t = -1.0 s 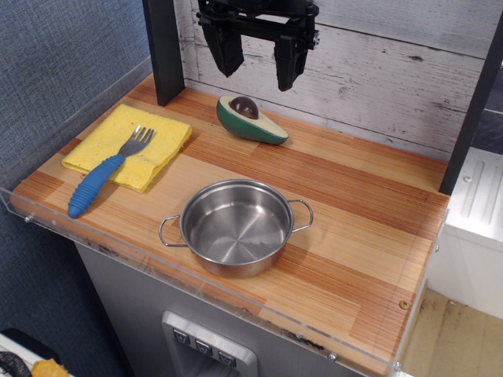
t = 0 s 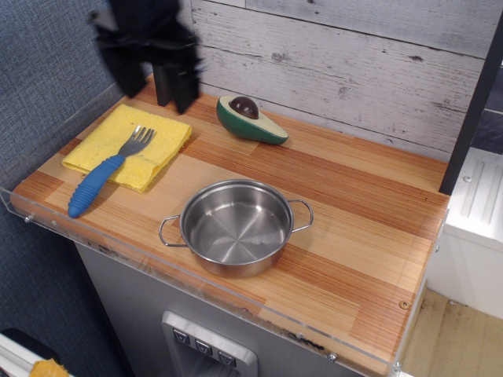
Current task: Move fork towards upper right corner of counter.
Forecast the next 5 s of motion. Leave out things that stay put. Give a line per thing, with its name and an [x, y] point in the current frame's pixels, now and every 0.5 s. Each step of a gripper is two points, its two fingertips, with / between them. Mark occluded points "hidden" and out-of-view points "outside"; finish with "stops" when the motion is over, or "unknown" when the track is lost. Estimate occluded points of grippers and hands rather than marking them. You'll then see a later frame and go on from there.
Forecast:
blue-handled fork: [110, 167] [110, 167] [110, 167] [110, 167] [110, 167] [109, 166] [107, 166] [125, 129] [250, 95] [322, 105] [364, 124]
black robot gripper: [132, 97]/[182, 112] [84, 133]/[134, 151] [48, 170]/[98, 190] [34, 191]/[81, 205] [40, 204]/[83, 220] [56, 211]/[81, 221] [59, 216]/[80, 223] [75, 184]/[99, 191] [192, 146]/[215, 159] [278, 155]/[307, 160] [326, 176]/[358, 185]

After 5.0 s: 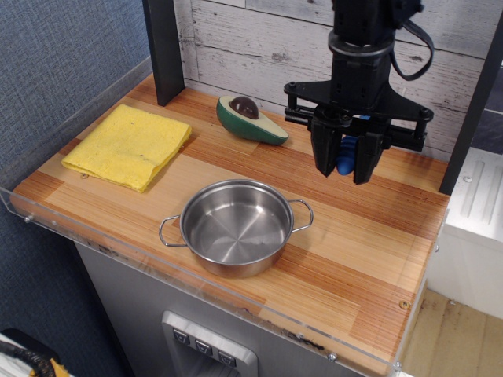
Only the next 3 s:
blue-handled fork: [364, 124] [363, 128] [366, 134] [358, 143] [358, 197] [377, 188] [403, 192]
black robot gripper: [326, 176]/[358, 185] [323, 177]/[355, 186] [324, 177]/[356, 188] [320, 193]/[351, 203] [326, 245]/[355, 254] [346, 230]/[378, 239] [375, 210]/[424, 228]

